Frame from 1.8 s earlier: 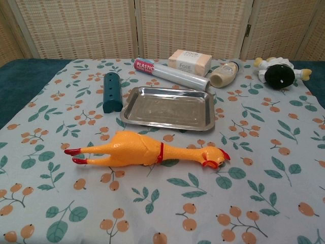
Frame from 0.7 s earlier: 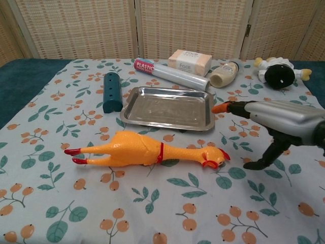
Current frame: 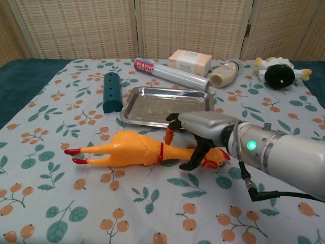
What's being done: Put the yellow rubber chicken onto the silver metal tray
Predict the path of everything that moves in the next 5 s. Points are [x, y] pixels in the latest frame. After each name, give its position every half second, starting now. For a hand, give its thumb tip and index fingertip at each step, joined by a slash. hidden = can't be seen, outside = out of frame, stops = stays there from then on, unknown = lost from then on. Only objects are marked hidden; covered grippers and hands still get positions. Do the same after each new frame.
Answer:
yellow rubber chicken: [146, 152] [147, 154] [144, 136] [136, 118] [118, 105] [107, 97] [108, 95] [111, 94] [105, 95] [104, 96] [109, 96]
left robot hand: outside outside outside outside [43, 123]/[62, 76] [56, 125]/[71, 75] [75, 124]/[85, 74] [77, 114]/[85, 69] [79, 110]/[87, 70] [86, 109]/[88, 73] [91, 109]/[84, 76]
right robot hand: [180, 167]/[168, 144] [186, 164]/[182, 150] [177, 140]/[176, 126] [170, 125]/[172, 109] [152, 115]/[156, 99] [139, 111]/[144, 94] [134, 110]/[139, 93] [136, 108]/[142, 92] [129, 112]/[135, 95] [128, 112]/[133, 95] [134, 108]/[140, 92]

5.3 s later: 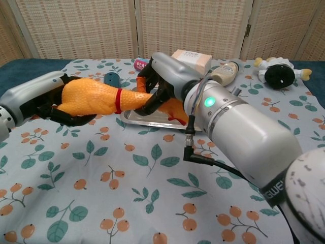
yellow rubber chicken: [111, 100] [120, 103] [120, 99] [119, 100] [126, 104] [141, 85] [166, 71] [177, 84] [173, 91] [177, 91] [170, 99]
left robot hand: [95, 115]/[85, 83] [104, 124]/[114, 84] [106, 112]/[112, 82] [105, 109]/[101, 82] [107, 123]/[117, 80] [79, 109]/[90, 63] [39, 89]/[47, 44] [12, 86]/[22, 39] [13, 87]/[24, 39] [16, 88]/[27, 43] [16, 88]/[27, 42]
right robot hand: [135, 110]/[142, 94] [139, 115]/[145, 96] [137, 113]/[144, 94] [137, 115]/[144, 95] [145, 117]/[151, 96] [161, 101]/[167, 81] [184, 88]/[192, 68] [196, 96]/[202, 80] [187, 103]/[192, 84] [179, 103]/[179, 66] [180, 97]/[179, 57]

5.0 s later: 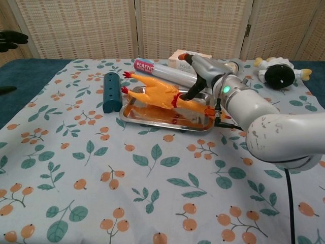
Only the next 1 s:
right robot hand: [180, 97]/[179, 57] [229, 94]/[214, 38] outside

